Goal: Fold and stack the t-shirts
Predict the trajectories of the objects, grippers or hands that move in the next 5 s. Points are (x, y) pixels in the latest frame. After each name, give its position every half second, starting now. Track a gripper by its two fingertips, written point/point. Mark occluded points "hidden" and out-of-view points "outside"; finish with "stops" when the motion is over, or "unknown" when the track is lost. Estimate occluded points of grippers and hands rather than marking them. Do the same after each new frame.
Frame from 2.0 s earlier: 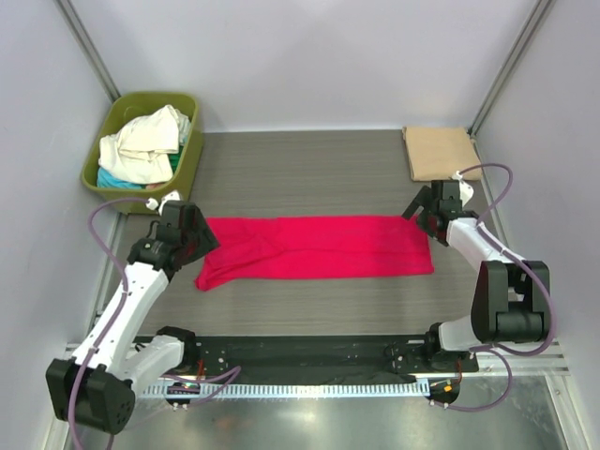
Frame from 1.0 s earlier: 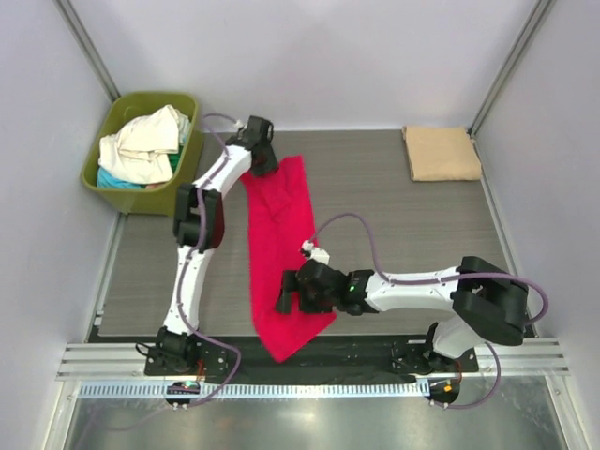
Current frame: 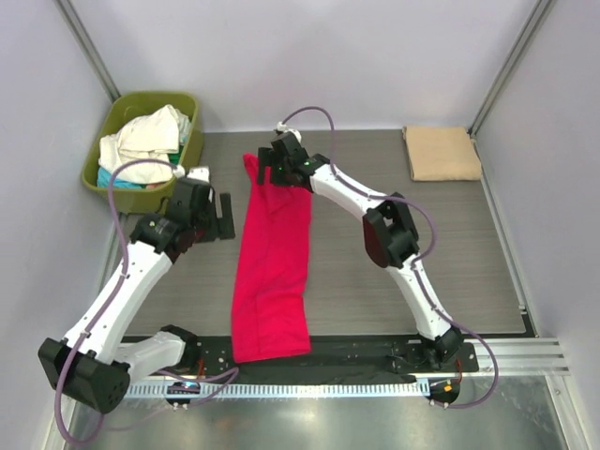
red t-shirt: (275, 260) (276, 257) (284, 237) (284, 236) (284, 236) (285, 235) (289, 232) stops
robot's left gripper: (198, 231)/(230, 227) (192, 236)/(224, 233) (191, 236)/(223, 233) (203, 242)/(233, 237) (225, 281)/(244, 273) (243, 282)/(243, 282) (247, 289)/(254, 285) (241, 291)/(256, 283) (245, 303)/(258, 298) (251, 310)/(261, 306) (252, 315)/(259, 311)
robot's right gripper: (256, 182)/(282, 183) (260, 173)/(281, 179) (275, 154)/(295, 157) (292, 136)/(316, 138) (319, 171)/(343, 174) (320, 171)/(327, 172) (309, 155)/(326, 156) (317, 169)/(341, 172) (314, 272)/(338, 271) (310, 319)/(327, 317) (312, 322)/(318, 322)

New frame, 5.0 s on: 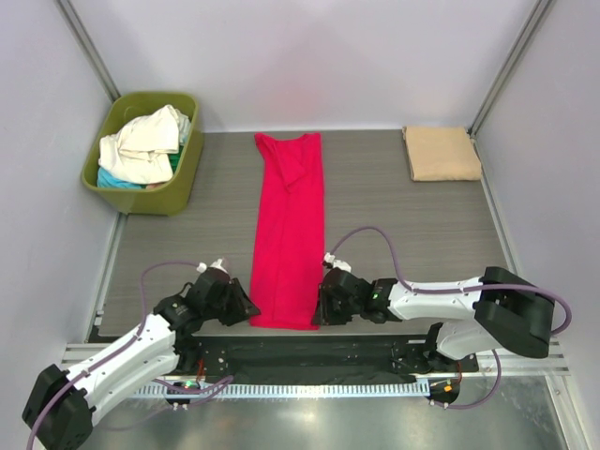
red t-shirt: (289, 232) (290, 235) (292, 207) (291, 196) (291, 194) (291, 194) (291, 194) (291, 194) (291, 194) (291, 195) (292, 209)
robot's left gripper: (252, 315)/(259, 312) (258, 321)/(258, 321) (265, 257)/(265, 257) (259, 200)/(259, 200) (261, 190)/(265, 188) (243, 186)/(261, 178) (239, 251)/(258, 244) (241, 266)/(258, 258) (251, 249)/(266, 240) (260, 245)/(260, 245) (262, 257)/(262, 256)
robot's right gripper: (313, 322)/(317, 322) (326, 323)/(327, 323) (329, 252)/(329, 252) (326, 194)/(326, 194) (320, 188)/(322, 189) (327, 176)/(349, 180) (325, 245)/(346, 249) (313, 253)/(333, 256) (307, 241)/(323, 244) (314, 242)/(321, 244) (324, 254)/(324, 254)

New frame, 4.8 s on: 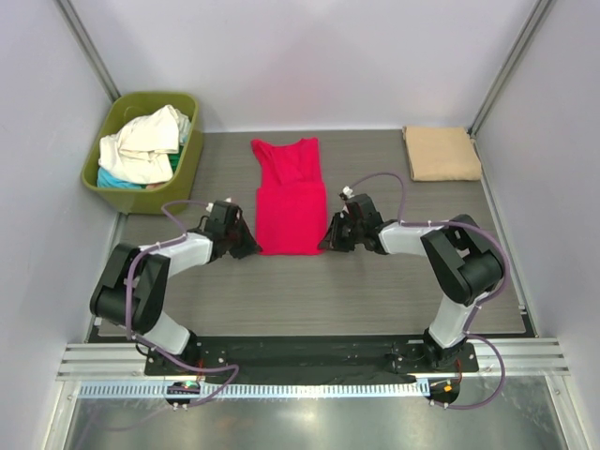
red t-shirt: (291, 198) (295, 232) (291, 234) (290, 231) (288, 219) (286, 212) (286, 212) (286, 212) (286, 213) (288, 216) (292, 219)
robot's left gripper: (260, 249)/(260, 249) (269, 280)/(269, 280) (249, 245)/(249, 245) (250, 197)/(250, 197) (253, 189)/(253, 189) (230, 189)/(250, 179) (232, 238)/(249, 230) (248, 247)/(261, 240) (259, 242)/(259, 242) (247, 234)/(247, 234) (228, 252)/(250, 242)
robot's right gripper: (320, 248)/(321, 248) (334, 282)/(334, 282) (332, 251)/(332, 251) (331, 207)/(331, 207) (325, 196)/(325, 196) (325, 183)/(346, 187) (331, 244)/(347, 247) (318, 243)/(331, 243) (318, 242)/(318, 242) (327, 231)/(327, 231) (318, 248)/(342, 247)

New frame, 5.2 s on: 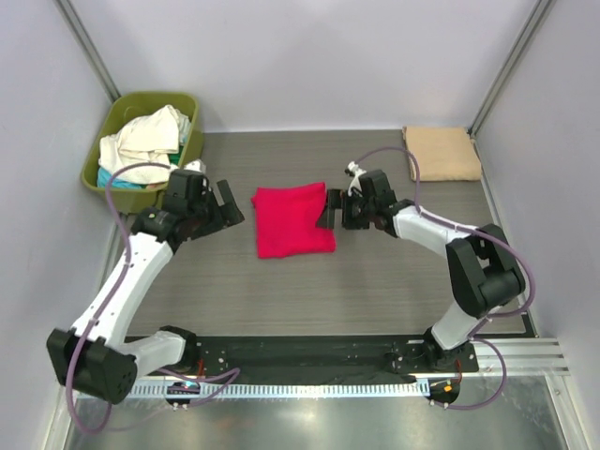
red t-shirt: (293, 220) (293, 220) (287, 226) (303, 224) (356, 199) (386, 177) (411, 149) (426, 135) (433, 140) (438, 147) (439, 147)
robot's left gripper: (215, 228)/(242, 217) (191, 241)/(222, 233) (191, 241)/(222, 234) (192, 242)/(223, 235) (196, 242)/(226, 236) (198, 243)/(228, 237) (200, 244)/(230, 238) (203, 246)/(231, 241) (204, 247)/(232, 242) (201, 245)/(230, 240) (199, 242)/(228, 237)
robot's right gripper: (318, 224)/(342, 225) (310, 189)/(329, 194) (301, 210)/(304, 211) (318, 203)/(319, 203) (367, 176)/(370, 176) (390, 146)/(392, 145) (412, 126)/(415, 125) (431, 108)/(434, 107) (439, 115)/(442, 114) (444, 126)/(473, 124) (471, 87)/(500, 103)

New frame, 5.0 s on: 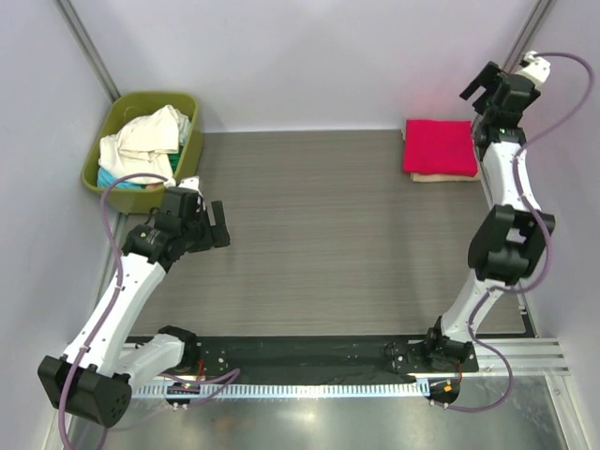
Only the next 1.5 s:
robot's right gripper: (469, 86)/(497, 103) (331, 200)/(359, 202) (339, 245)/(364, 246) (334, 252)/(358, 254)

